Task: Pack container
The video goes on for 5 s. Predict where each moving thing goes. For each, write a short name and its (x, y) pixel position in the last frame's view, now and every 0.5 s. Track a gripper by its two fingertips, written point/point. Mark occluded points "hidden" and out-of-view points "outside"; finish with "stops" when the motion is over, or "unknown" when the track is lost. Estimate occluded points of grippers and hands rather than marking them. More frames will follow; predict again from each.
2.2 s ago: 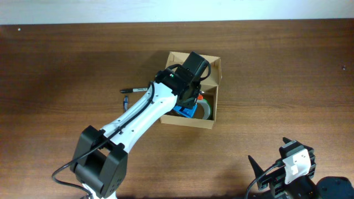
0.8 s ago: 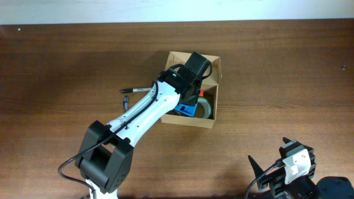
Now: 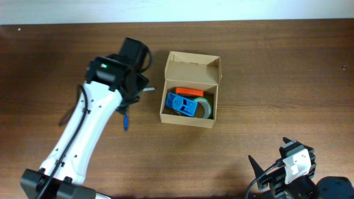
blue pen: (126, 113) (126, 113) (126, 113) (126, 113) (126, 113) (126, 110) (139, 92) (174, 78) (197, 84) (194, 85) (192, 86)
robot's left gripper: (124, 106)/(137, 87) (102, 97)/(131, 95) (109, 111)/(133, 112) (119, 114)/(133, 116) (123, 114)/(131, 115) (126, 114)/(127, 114) (132, 90)/(133, 89) (178, 74)/(179, 73) (196, 85)/(197, 83) (191, 86)/(192, 85) (190, 87)/(191, 83)

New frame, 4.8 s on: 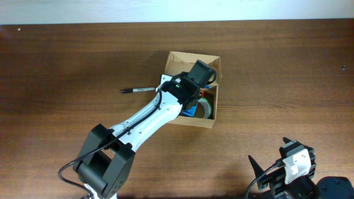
grey marker with black cap: (138, 90) (138, 90) (138, 90) (138, 90) (138, 90) (138, 87) (138, 82) (138, 77) stops
robot's left gripper: (190, 86)/(191, 83) (190, 86)/(191, 82) (164, 94)/(172, 78) (122, 107)/(130, 81) (126, 114)/(134, 91) (135, 106)/(139, 84) (135, 104)/(136, 88) (137, 103)/(138, 94) (139, 90)/(142, 72) (139, 77)/(141, 59) (139, 81)/(140, 68)

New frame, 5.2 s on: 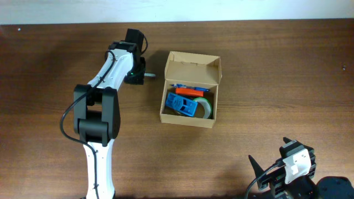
grey marker with black cap: (138, 75) (136, 80) (134, 86) (141, 82) (161, 76) (192, 89) (192, 92) (193, 94) stops
robot's left gripper: (138, 84)/(139, 73) (140, 86)/(141, 78) (141, 90)/(141, 89) (142, 87)/(142, 87) (170, 77)/(170, 76) (201, 88)/(201, 88) (199, 88)/(199, 88) (200, 91)/(201, 85) (188, 101)/(199, 75) (149, 89)/(179, 75) (136, 87)/(169, 84)

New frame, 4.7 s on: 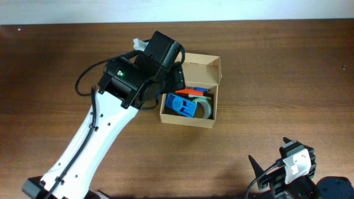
cardboard box with hinged lid: (191, 90) (191, 90) (191, 90) (191, 90) (191, 90) (191, 90) (191, 90) (191, 84) (191, 81) (191, 86) (191, 97)
robot's left gripper: (143, 85)/(176, 78) (126, 89)/(160, 87) (120, 87)/(154, 84) (121, 60)/(125, 58) (133, 56)/(133, 56) (149, 65)/(149, 65) (162, 69)/(162, 69) (171, 69)/(171, 69) (171, 60)/(171, 60) (172, 57)/(172, 57) (169, 68)/(169, 68)
robot's right gripper: (250, 156)/(282, 139) (251, 155)/(284, 139) (247, 133)/(280, 120) (225, 74)/(243, 68) (255, 66)/(255, 66) (239, 77)/(239, 77) (225, 76)/(225, 76) (214, 69)/(214, 69) (211, 62)/(211, 62) (215, 56)/(215, 56) (207, 68)/(207, 68)

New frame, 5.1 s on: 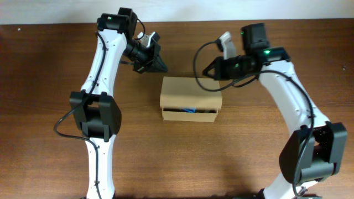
cardboard box with hinged lid: (191, 99) (191, 99) (191, 99) (192, 100) (194, 104) (196, 108) (202, 109) (207, 111) stops
robot's left gripper: (168, 70)/(168, 70) (158, 74)/(158, 74) (154, 73)/(154, 73) (153, 73)/(153, 73) (153, 73)/(153, 73) (153, 73)/(153, 73) (148, 72)/(159, 70) (134, 57)/(163, 54) (103, 50)/(140, 50) (98, 92)/(135, 95) (95, 146)/(127, 151)
robot's right gripper: (203, 74)/(203, 74) (189, 96)/(189, 96) (192, 98)/(192, 98) (191, 99)/(191, 99) (197, 109)/(197, 109) (195, 107)/(195, 107) (186, 114)/(206, 108) (185, 97)/(213, 87) (227, 105)/(261, 88) (256, 144)/(291, 126) (260, 164)/(294, 146)

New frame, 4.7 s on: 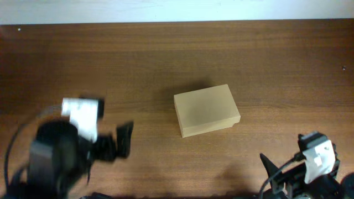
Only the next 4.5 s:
robot's left gripper: (97, 117)/(132, 120) (96, 152)/(127, 157) (98, 151)/(128, 155) (98, 152)/(128, 155) (92, 150)/(124, 151) (89, 136)/(121, 137) (96, 141)/(125, 142) (94, 144)/(123, 144) stops
robot's right gripper: (261, 153)/(297, 135) (264, 170)/(297, 152) (269, 176)/(303, 159) (269, 176)/(303, 159) (269, 176)/(303, 159) (269, 176)/(303, 159) (268, 176)/(303, 159) (268, 176)/(303, 159) (268, 176)/(303, 159) (268, 174)/(302, 156)

